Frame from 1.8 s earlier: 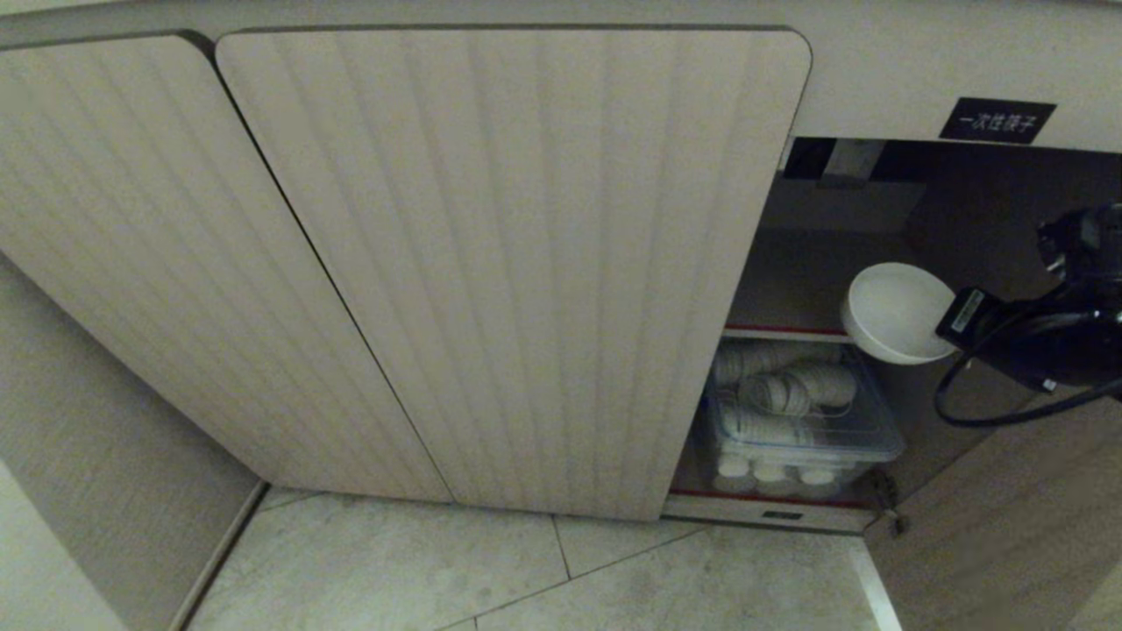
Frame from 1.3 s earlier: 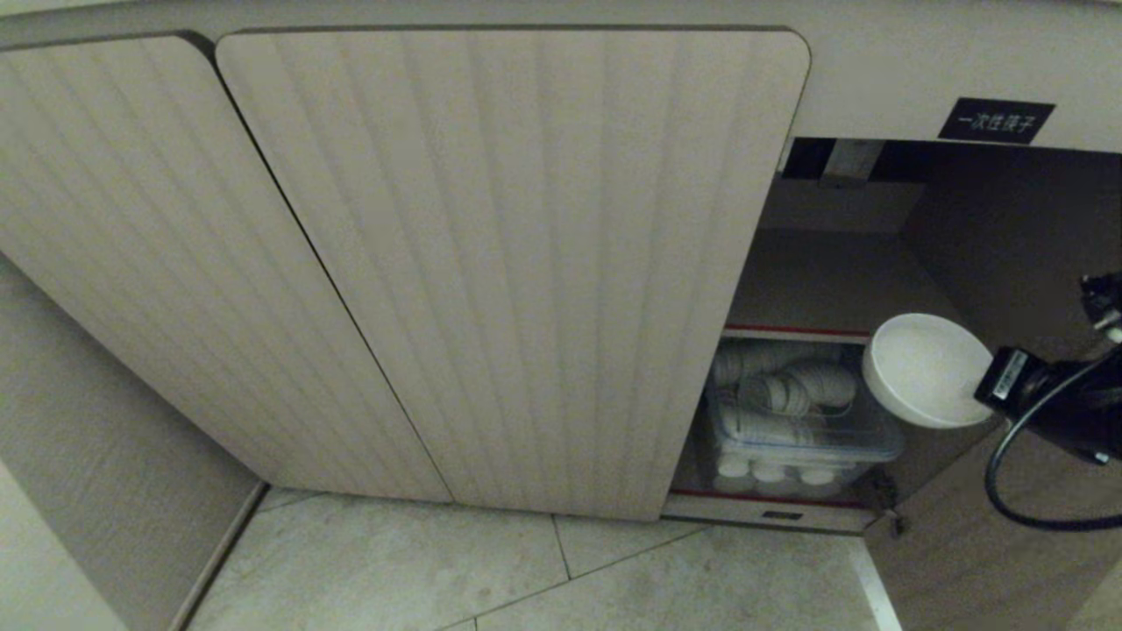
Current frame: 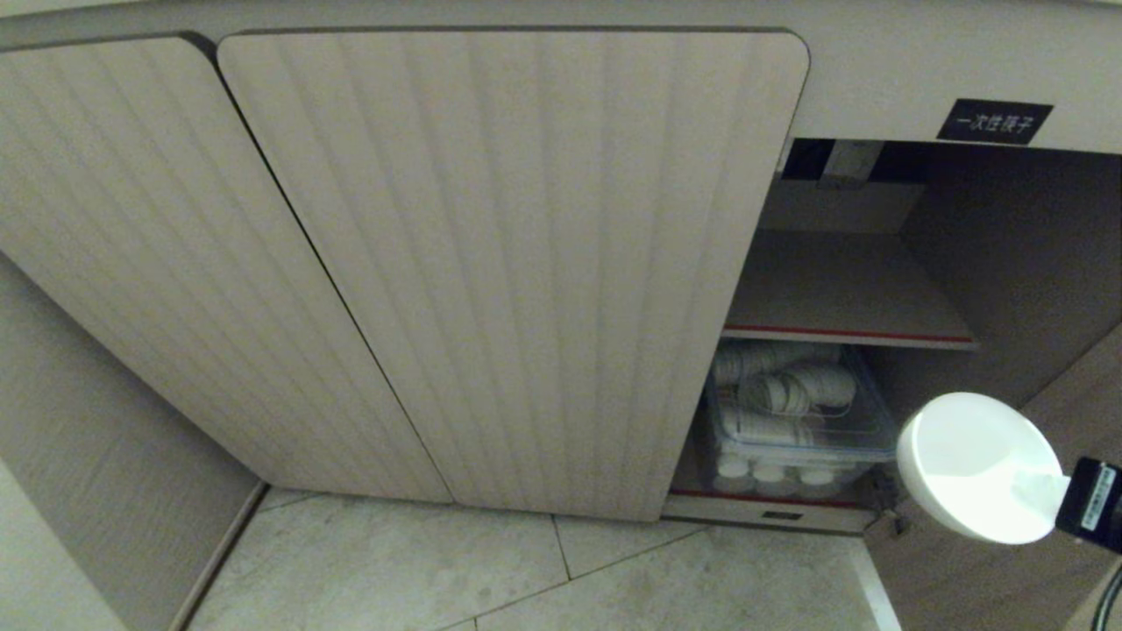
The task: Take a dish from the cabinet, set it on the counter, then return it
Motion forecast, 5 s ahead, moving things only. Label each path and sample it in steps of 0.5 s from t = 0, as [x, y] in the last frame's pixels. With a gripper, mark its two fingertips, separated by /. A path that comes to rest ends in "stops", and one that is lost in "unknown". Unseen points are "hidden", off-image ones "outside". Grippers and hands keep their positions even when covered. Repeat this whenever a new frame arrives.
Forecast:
white bowl: [982, 468] [994, 551] [994, 584] [987, 599] [980, 615] [973, 629] stops
robot's right gripper: [1005, 472]/[1012, 475] [1016, 545]/[1024, 547] [1014, 577]/[1022, 578] outside outside stops

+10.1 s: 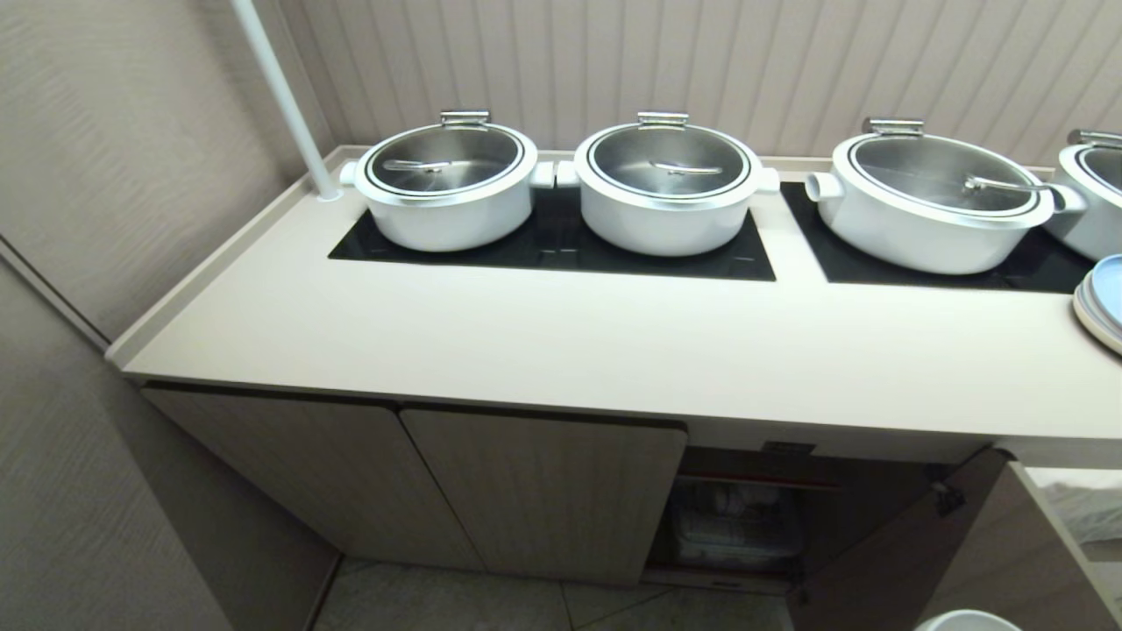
white bowl: [973, 629] [973, 629] [973, 629] [973, 629] [975, 629] [976, 629] [980, 627] [983, 625] [980, 610] [948, 543] [883, 449]
robot's right gripper: outside outside outside outside outside outside outside outside [1000, 609]/[1007, 608] [964, 527]/[970, 526] [896, 433]/[902, 433]

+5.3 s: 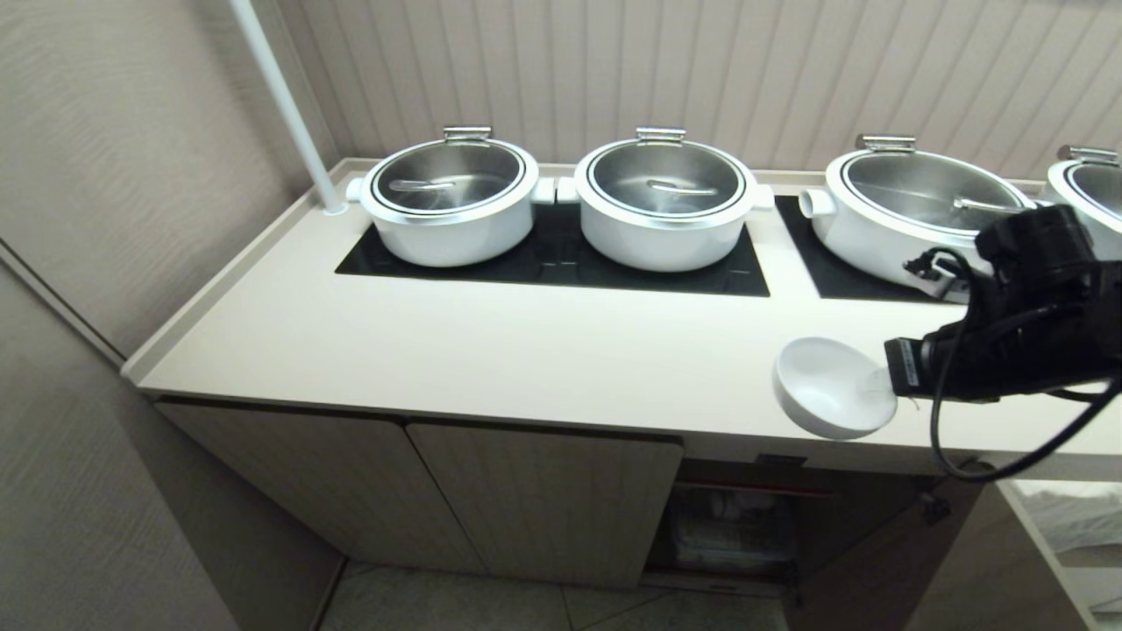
white bowl: [835, 387] [794, 361] [782, 356] [778, 357] stops
robot's right gripper: [852, 383]/[858, 383] [809, 358]/[814, 359] [794, 354]/[799, 354] [792, 353]/[797, 354] [790, 356]/[795, 357] [792, 359]/[797, 359] [784, 357]/[805, 361] [770, 352]/[816, 359] [767, 342]/[825, 350] [768, 329]/[830, 328] [775, 297]/[841, 293]

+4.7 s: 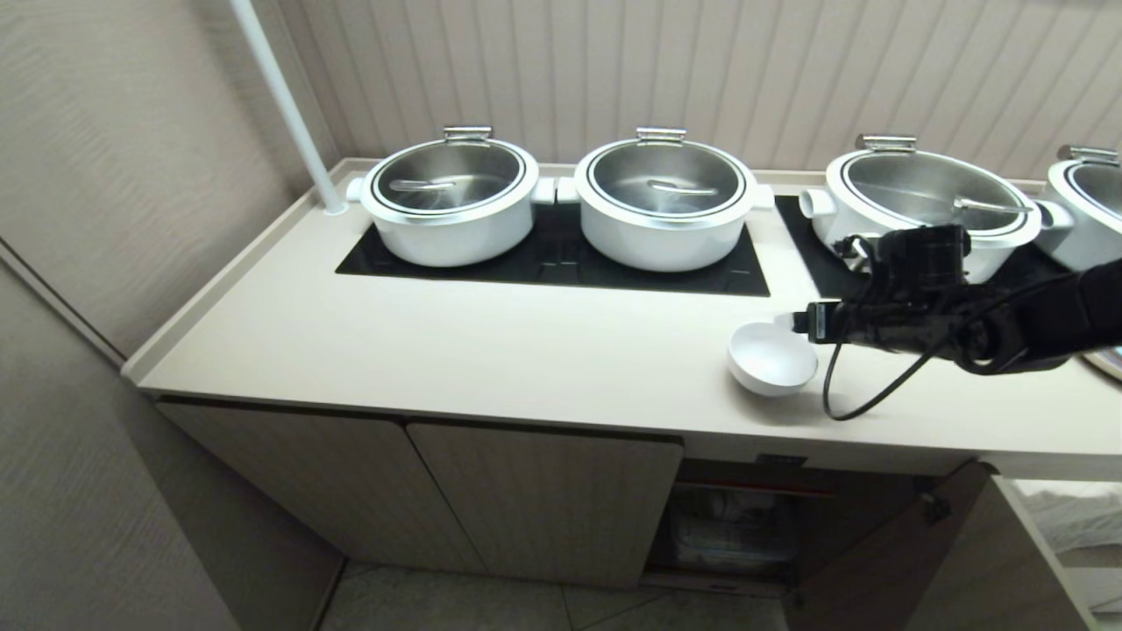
robot's right gripper: [769, 315]/[833, 313] [786, 290]/[853, 285] [856, 262]/[876, 261] [921, 304]/[925, 304] [986, 453]/[990, 453] [1024, 593]/[1028, 592] outside outside outside stops

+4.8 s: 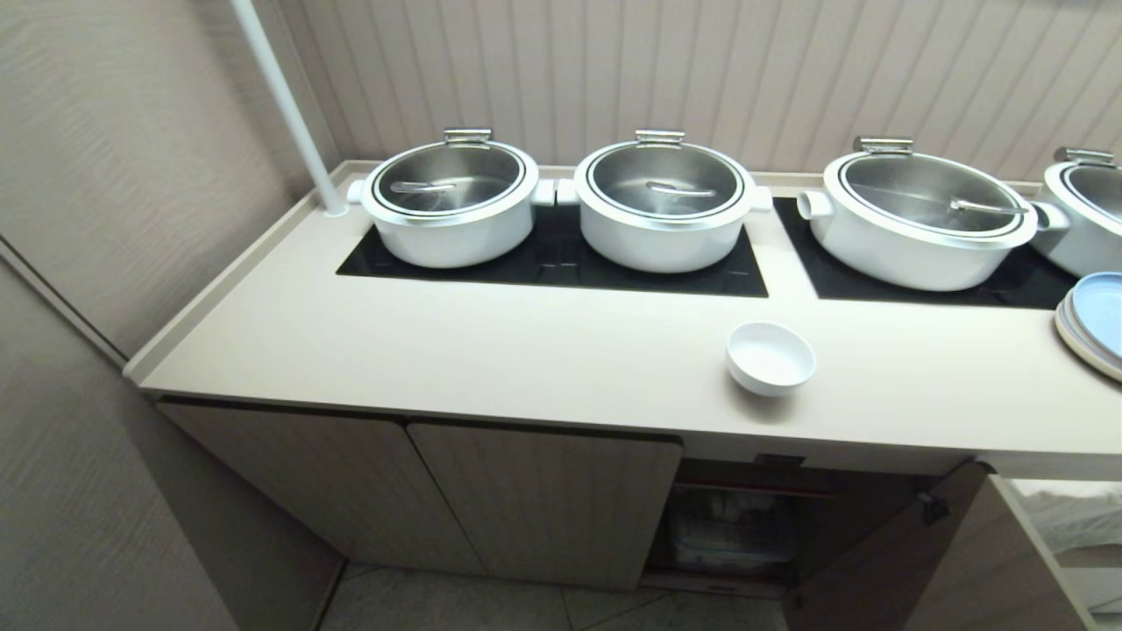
robot's right gripper: outside outside outside outside outside outside outside [984, 314]/[988, 314] [905, 300]/[908, 299] [870, 325]/[873, 325] [853, 347]/[856, 347]

